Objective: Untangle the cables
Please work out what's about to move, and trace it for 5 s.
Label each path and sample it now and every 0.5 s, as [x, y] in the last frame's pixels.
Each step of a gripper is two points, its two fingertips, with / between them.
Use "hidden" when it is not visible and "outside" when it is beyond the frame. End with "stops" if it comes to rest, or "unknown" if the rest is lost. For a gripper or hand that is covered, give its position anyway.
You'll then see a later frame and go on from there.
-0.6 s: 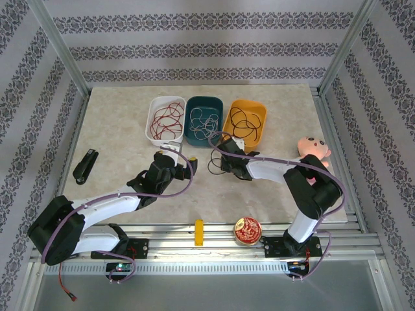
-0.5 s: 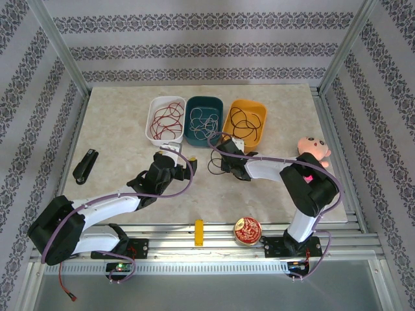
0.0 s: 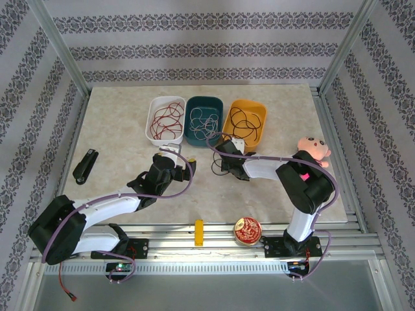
black cable: [221, 161] [225, 153] [229, 142] [236, 127] [243, 127] [241, 128] [240, 128] stops
robot's left gripper: [169, 155]/[191, 160] [168, 155]/[190, 160] [164, 154]/[187, 158] [164, 154]/[187, 158] [163, 155]/[186, 159] stops
robot's right gripper: [232, 162]/[232, 162] [233, 154]/[233, 154] [239, 141]/[239, 141] [253, 121]/[253, 121] [258, 115]/[258, 115] [251, 120]/[251, 120] [243, 119]/[243, 119] [239, 120]/[239, 120] [234, 116]/[234, 116] [229, 116]/[230, 116] [237, 123]/[237, 123]

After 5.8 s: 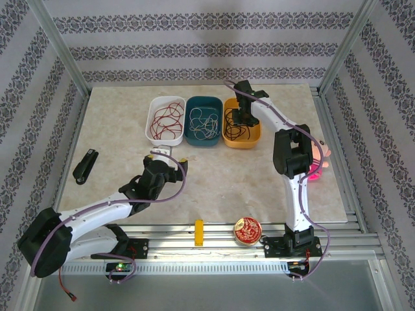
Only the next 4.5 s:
robot's left gripper: [159, 156]/[182, 160] [137, 144]/[163, 145] [112, 153]/[138, 150] [102, 155]/[127, 150] [116, 152]/[139, 151] [127, 146]/[149, 149] [125, 142]/[147, 144] stops
robot's right gripper: [239, 123]/[245, 123] [250, 115]/[262, 116] [270, 140]/[295, 145] [279, 149]/[303, 154] [280, 148]/[305, 152] [280, 148]/[304, 152] [273, 148]/[296, 149] [272, 143]/[294, 145] [270, 139]/[292, 141] [274, 138]/[296, 141]

